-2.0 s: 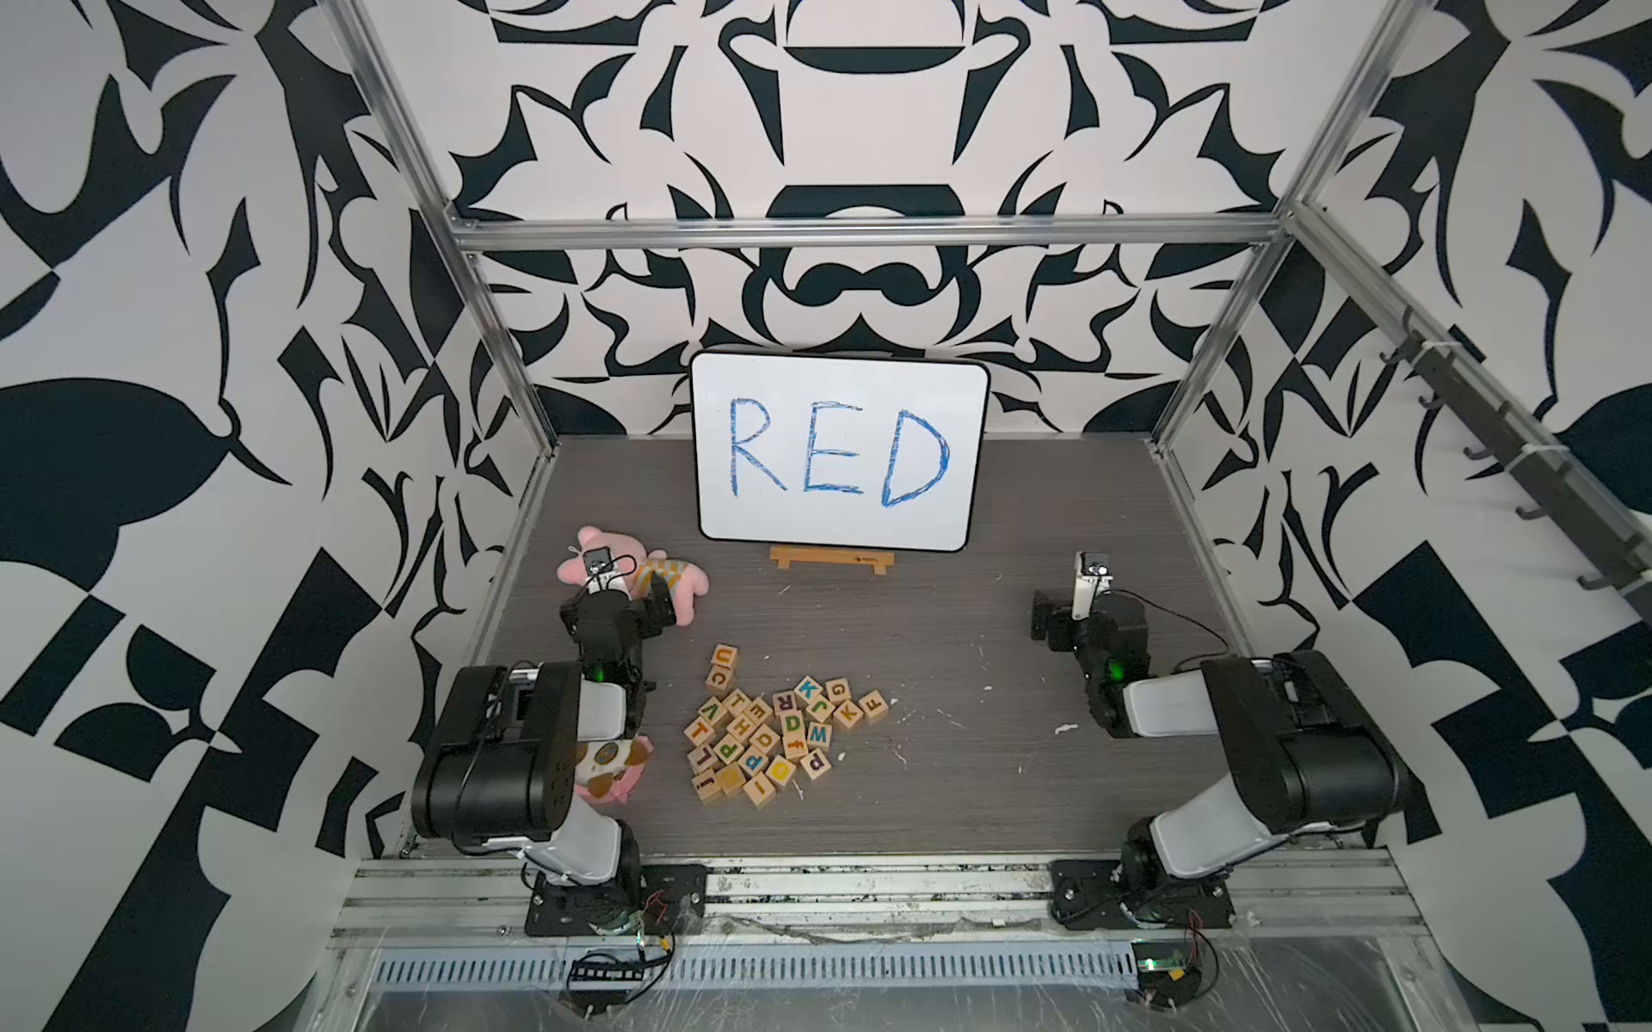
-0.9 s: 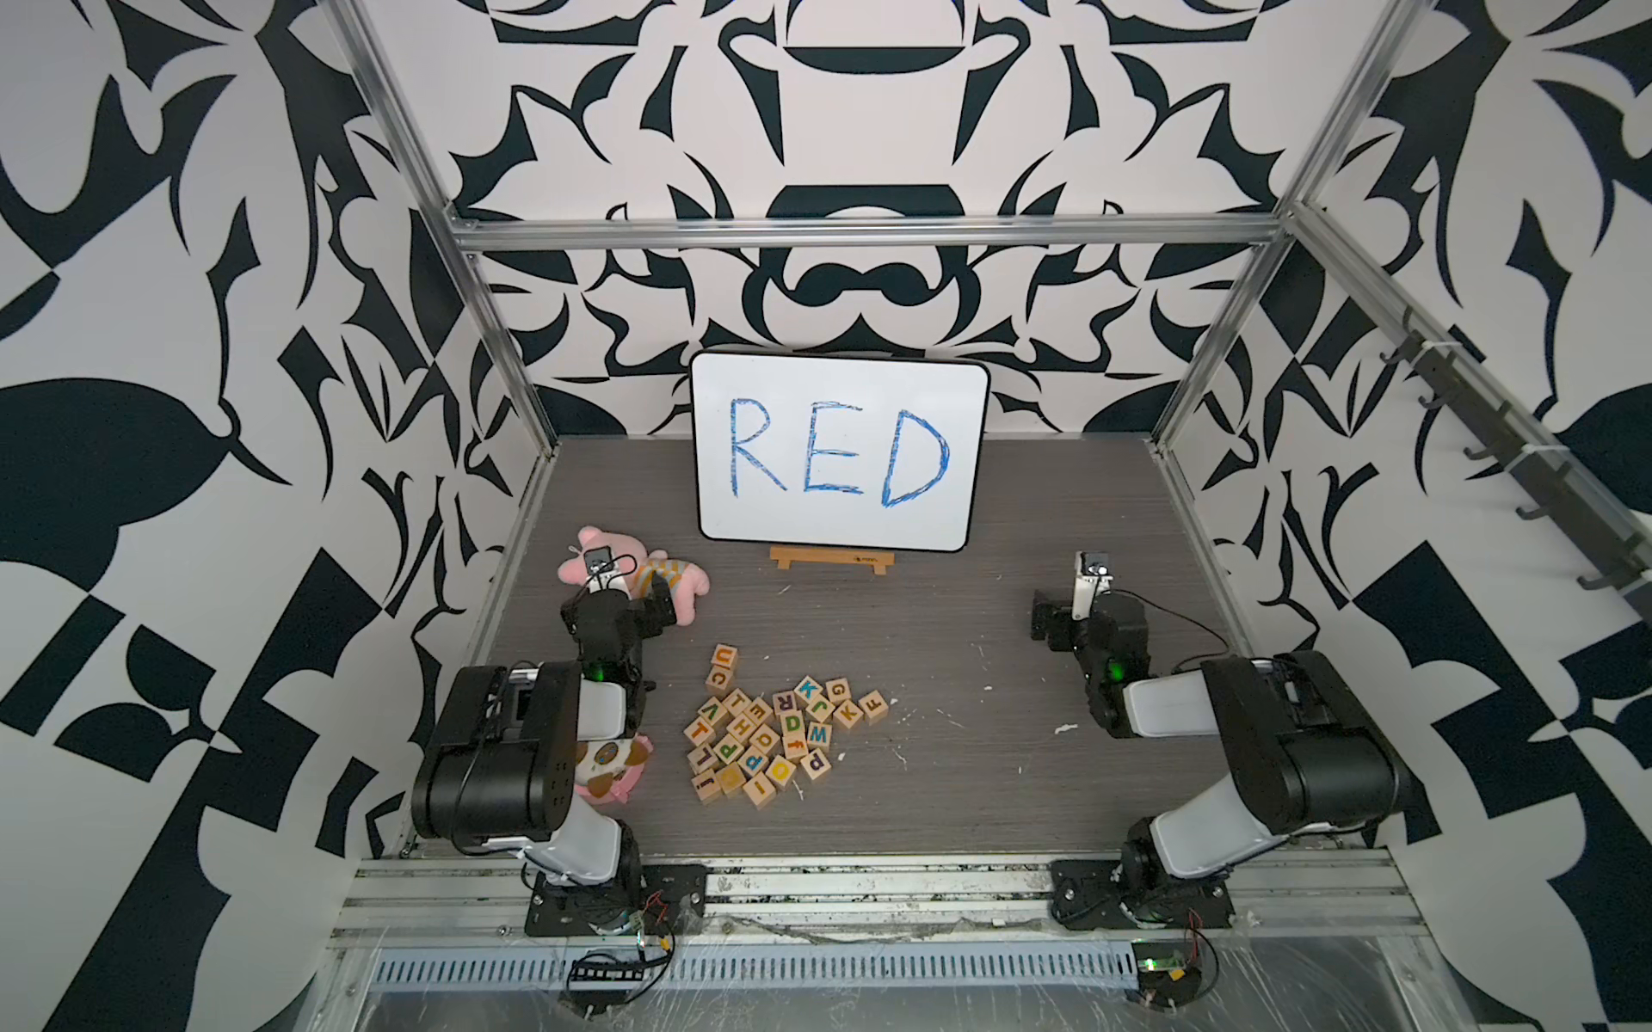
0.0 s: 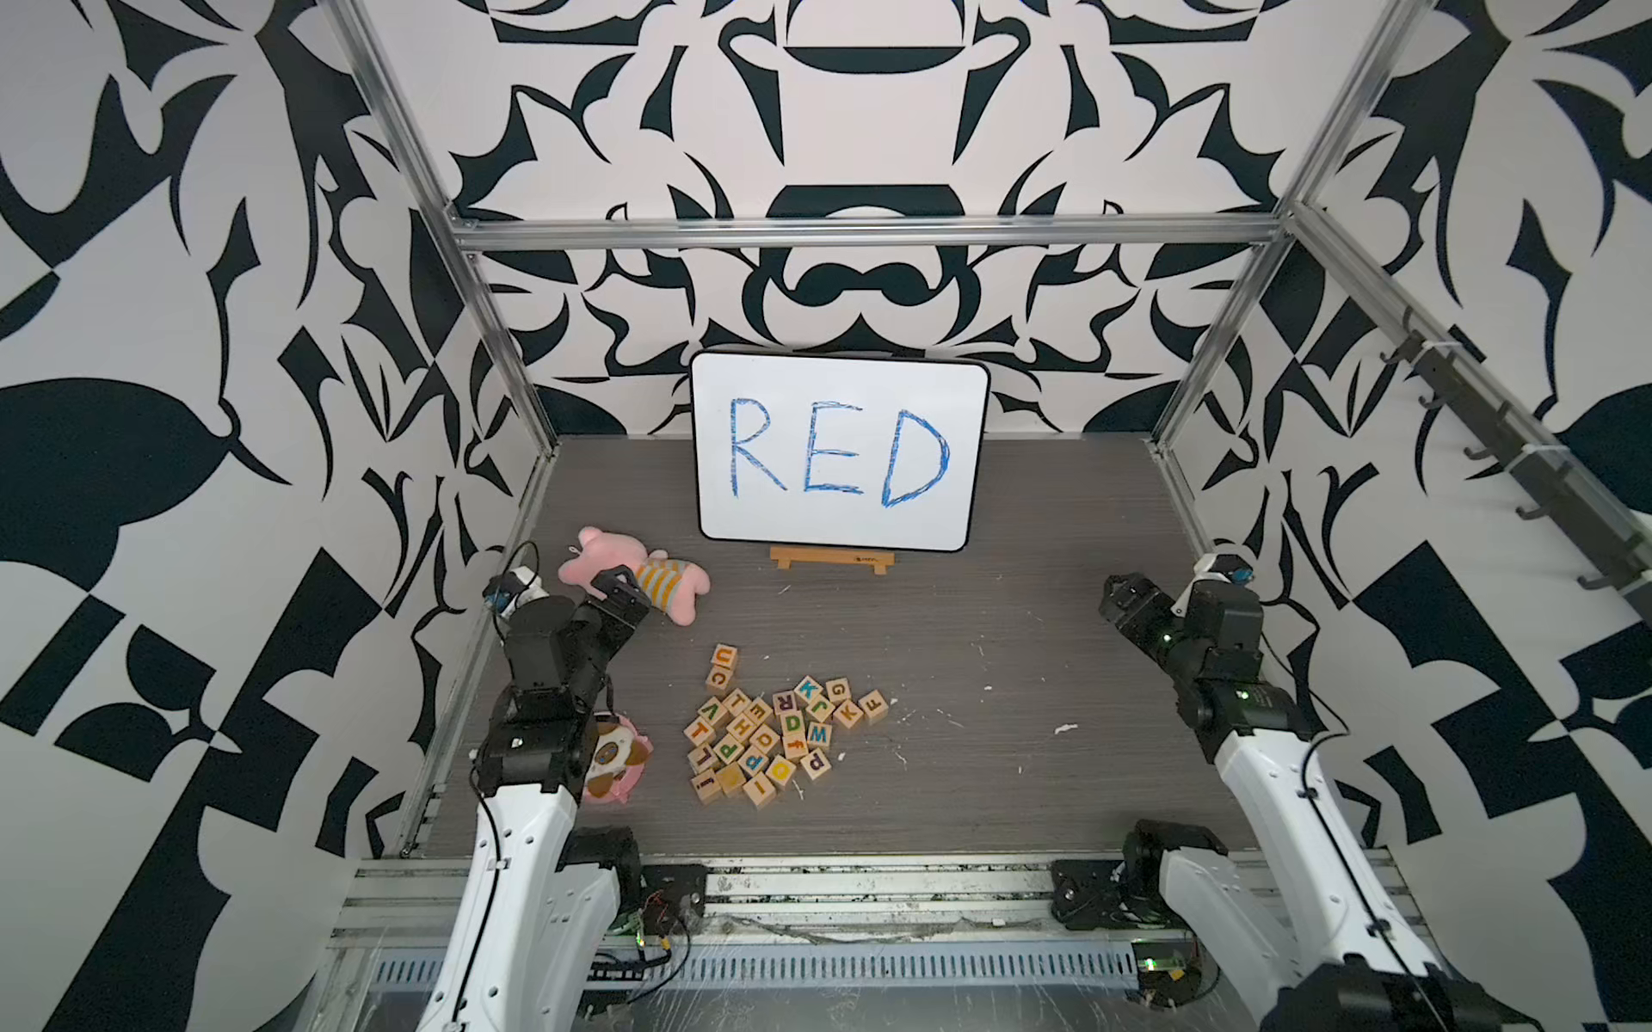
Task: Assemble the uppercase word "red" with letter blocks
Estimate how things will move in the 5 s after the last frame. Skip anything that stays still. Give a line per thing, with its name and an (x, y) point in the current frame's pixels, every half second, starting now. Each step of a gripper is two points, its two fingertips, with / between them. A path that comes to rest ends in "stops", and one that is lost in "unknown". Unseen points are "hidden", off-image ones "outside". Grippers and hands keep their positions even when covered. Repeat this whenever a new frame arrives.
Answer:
left gripper: (614, 568)/(638, 588) (692, 586)/(720, 606) (694, 624)/(716, 647) (701, 638)/(719, 662) (721, 636)/(739, 659) (751, 652)/(773, 671) (758, 689)/(786, 691) (758, 717)/(792, 706) stops
right gripper: (1105, 609)/(1112, 580) (1082, 611)/(1076, 583) (998, 678)/(982, 648) (942, 706)/(924, 675) (936, 703)/(920, 672) (964, 690)/(952, 656) (992, 693)/(982, 659) stops

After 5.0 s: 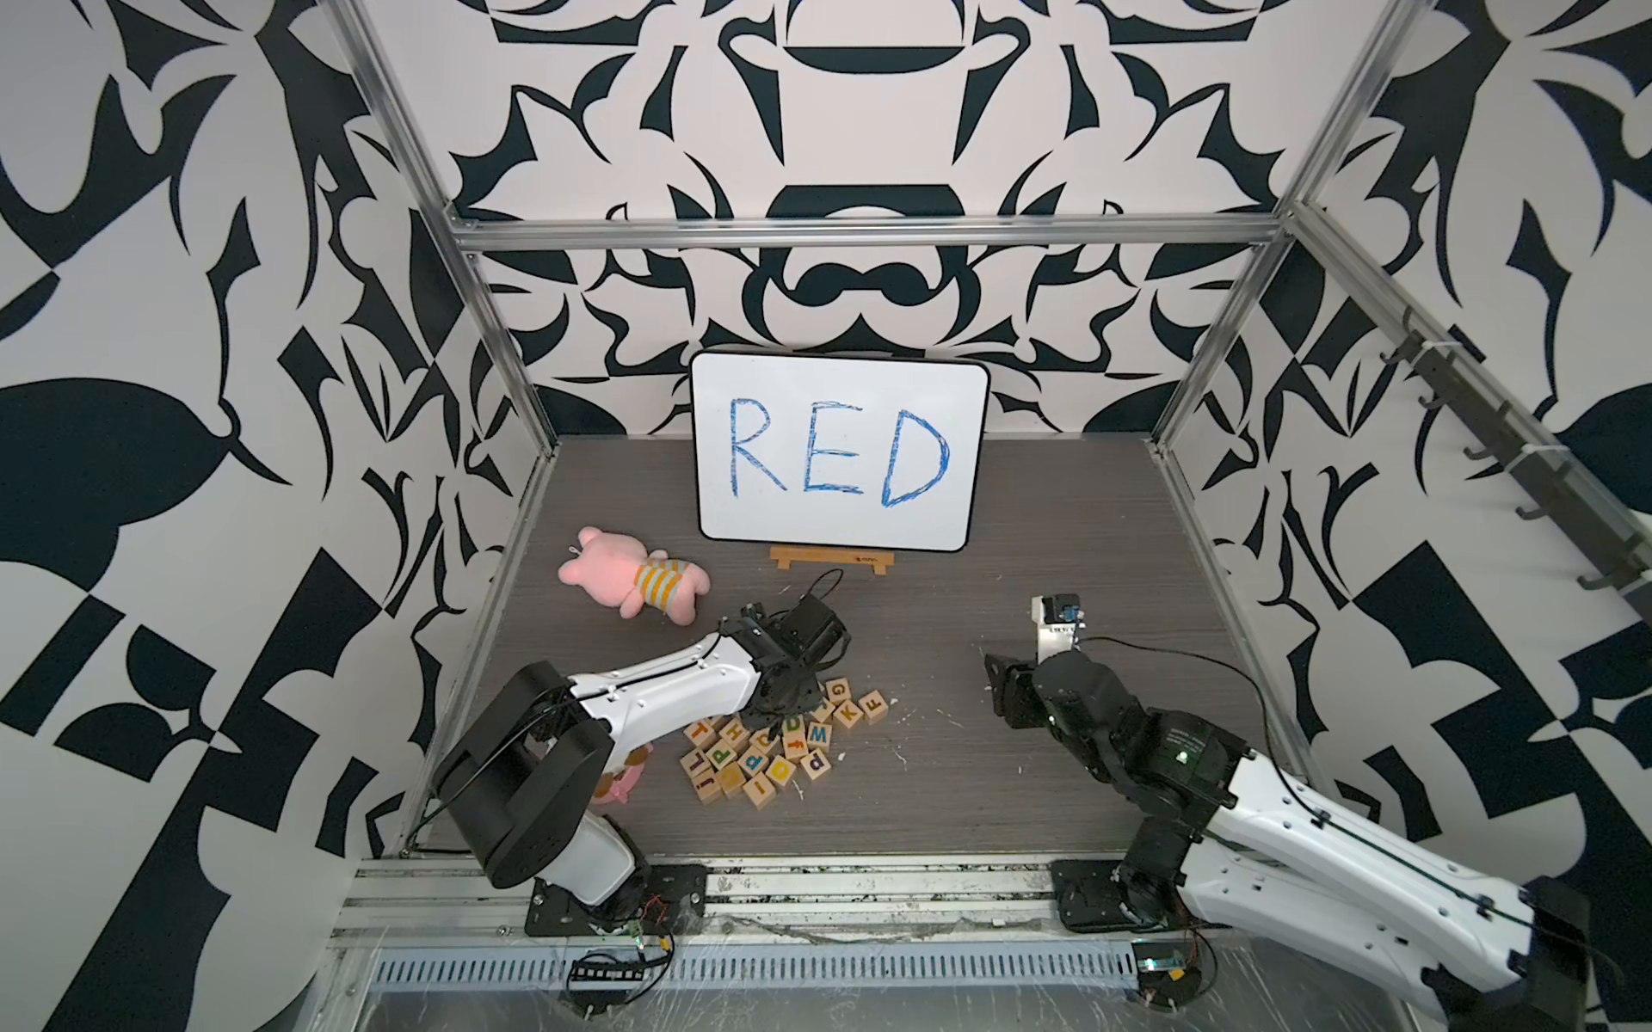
left gripper: (764, 720)/(798, 704) (769, 713)/(796, 701) (765, 705)/(788, 695) (735, 669)/(760, 664) (759, 648)/(782, 637) (760, 648)/(783, 635) (698, 662)/(723, 639) (655, 688)/(688, 644) stops
right gripper: (996, 697)/(986, 660) (996, 697)/(986, 660) (999, 697)/(988, 660) (998, 697)/(988, 659) (987, 705)/(976, 668) (955, 705)/(944, 669) (871, 678)/(861, 642) (784, 675)/(771, 641) (778, 667)/(752, 626) (788, 652)/(762, 605) (794, 637)/(770, 590)

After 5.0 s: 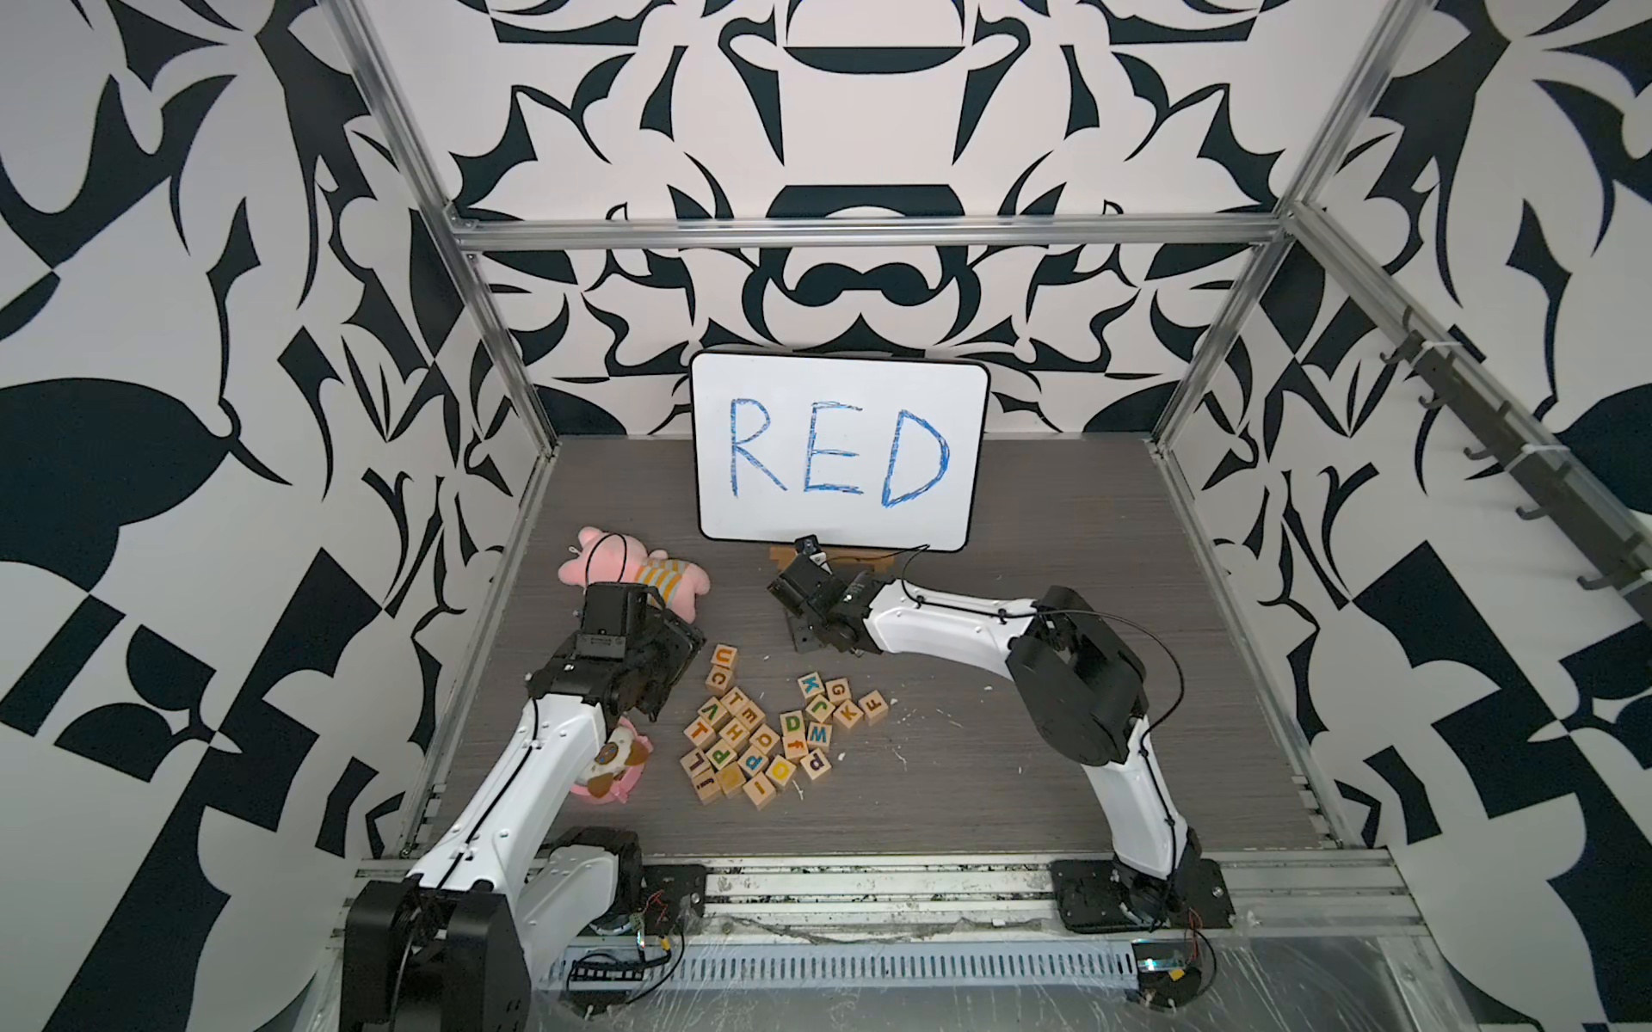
right gripper: (795, 637)/(772, 591) (772, 627)/(743, 586) (776, 613)/(746, 574) (777, 611)/(746, 573) (775, 648)/(757, 616) (774, 657)/(757, 628) (792, 660)/(774, 632) stops

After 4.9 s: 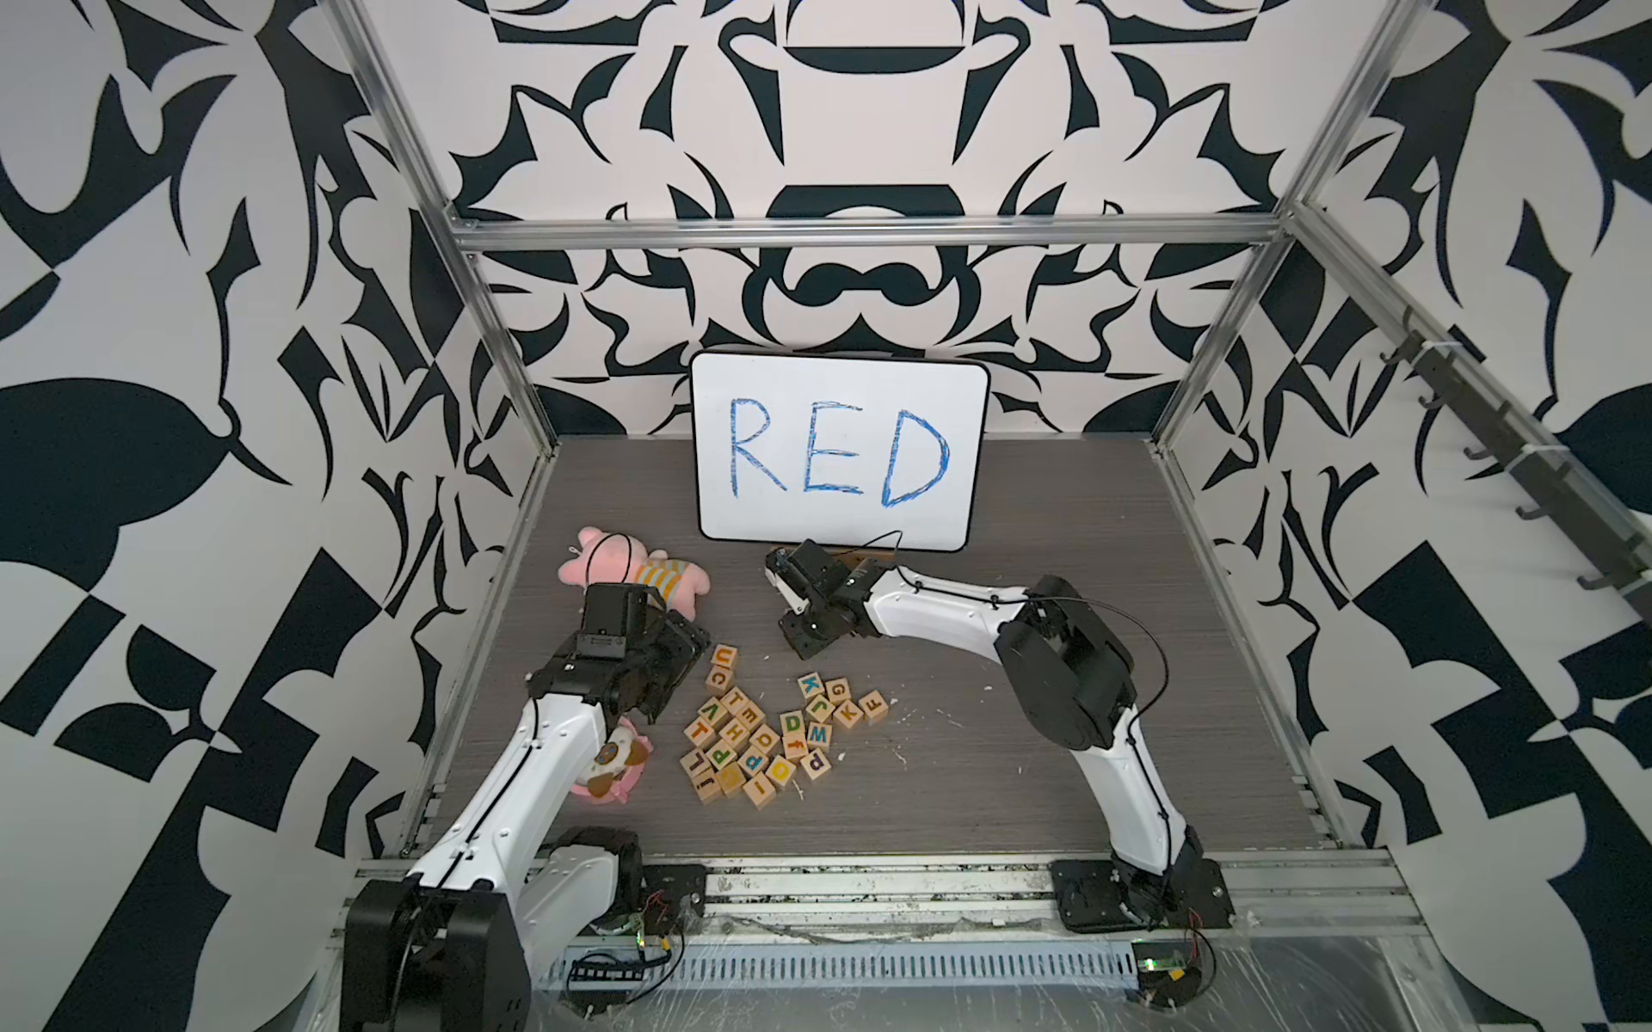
left gripper: (661, 689)/(702, 640) (661, 689)/(702, 640) (665, 679)/(706, 630) (720, 684)/(759, 650) (724, 691)/(763, 662) (718, 694)/(757, 666) (718, 694)/(756, 666) (690, 704)/(727, 668) (651, 720)/(683, 674) stops
right gripper: (800, 653)/(782, 624) (800, 653)/(782, 624) (823, 657)/(803, 624) (922, 699)/(905, 655) (945, 715)/(931, 670) (940, 719)/(928, 675) (928, 717)/(914, 676) (857, 732)/(840, 694) (767, 763)/(744, 729) (757, 756)/(734, 723) (756, 753)/(733, 720)

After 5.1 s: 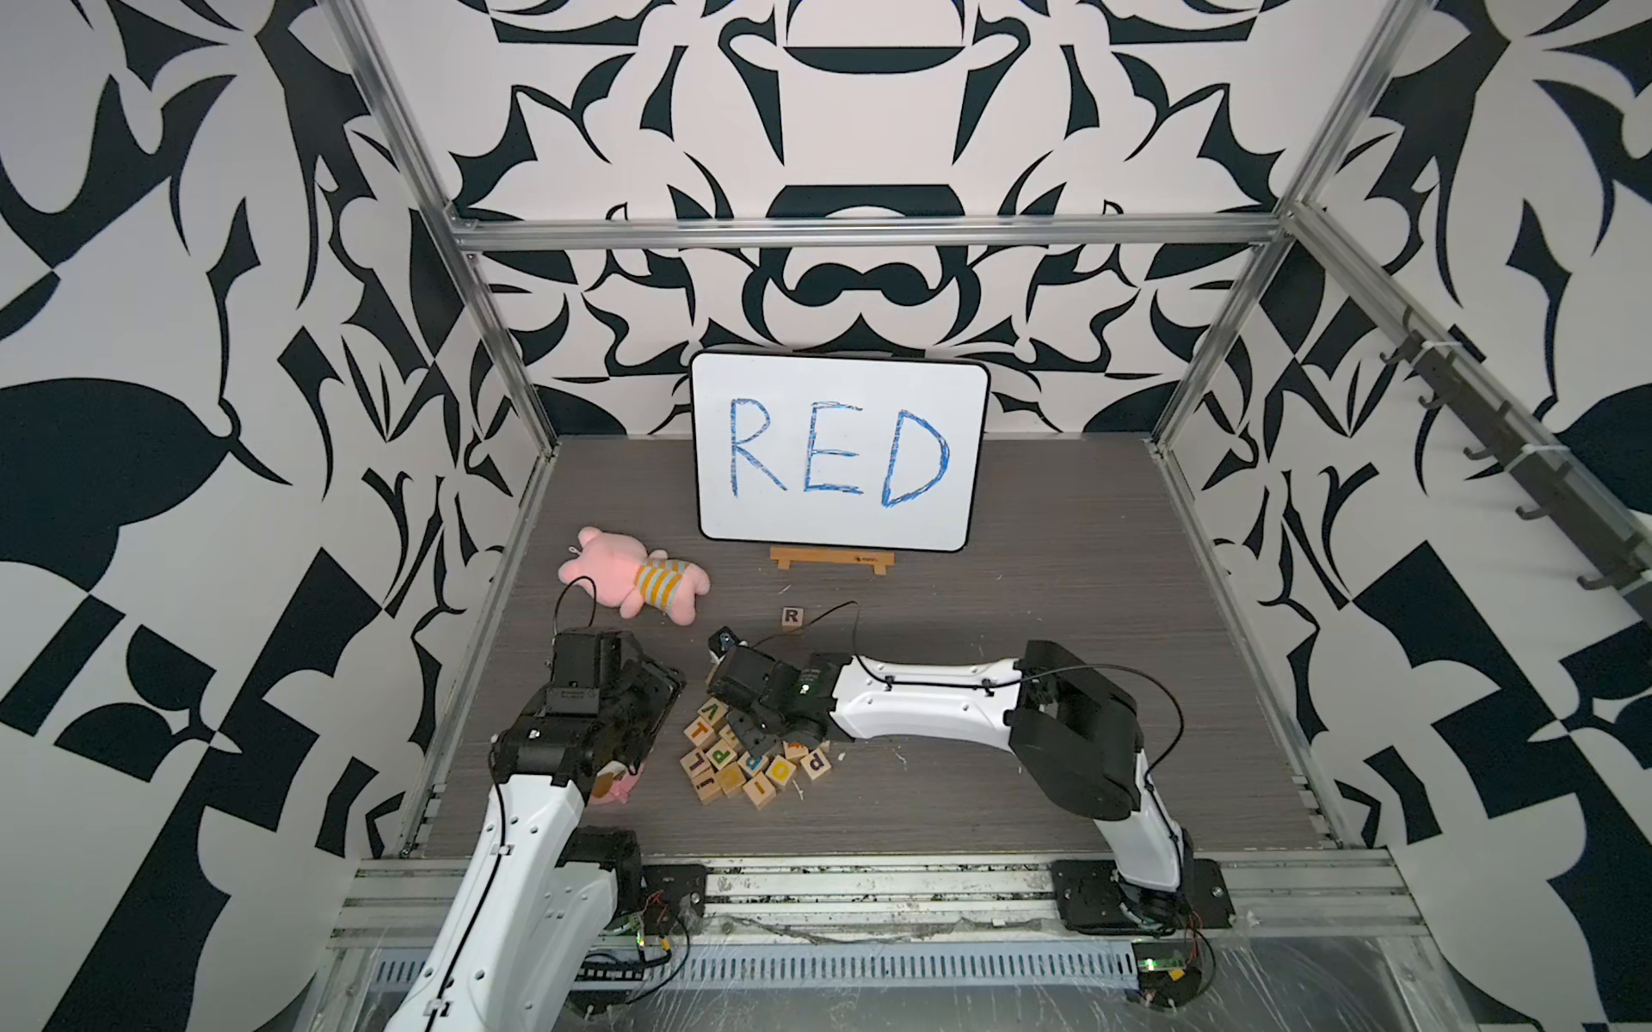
left gripper: (648, 722)/(679, 679) (648, 722)/(679, 679) (648, 722)/(679, 679) (650, 722)/(681, 677) (652, 721)/(685, 674) (679, 712)/(716, 667) (723, 691)/(761, 657) stops
right gripper: (756, 753)/(733, 720) (751, 748)/(731, 717) (759, 738)/(738, 712) (759, 736)/(738, 710) (759, 726)/(738, 700) (802, 686)/(785, 660) (856, 667)/(839, 639) (841, 669)/(826, 640) (826, 663)/(810, 635) (829, 663)/(813, 635) (845, 657)/(827, 630)

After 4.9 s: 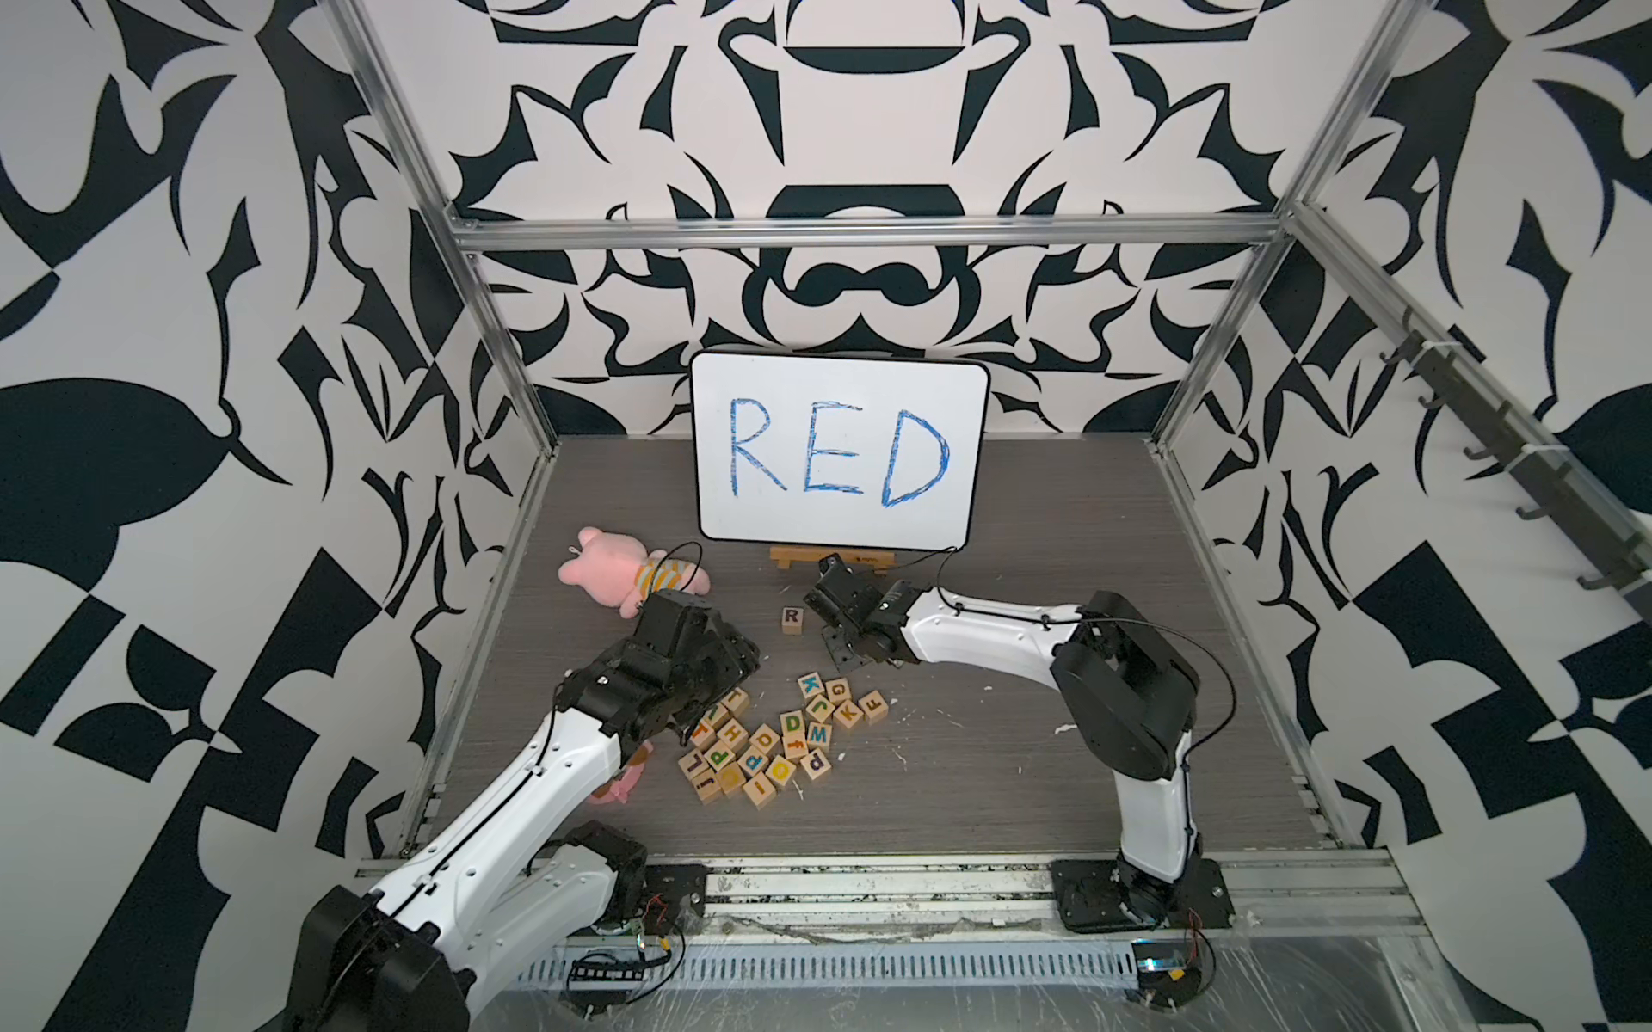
right gripper: (842, 660)/(823, 635) (859, 643)/(843, 613) (841, 642)/(831, 597) (823, 639)/(808, 587) (817, 635)/(795, 584) (814, 633)/(788, 581) (804, 628)/(775, 577) (798, 630)/(767, 578) stops

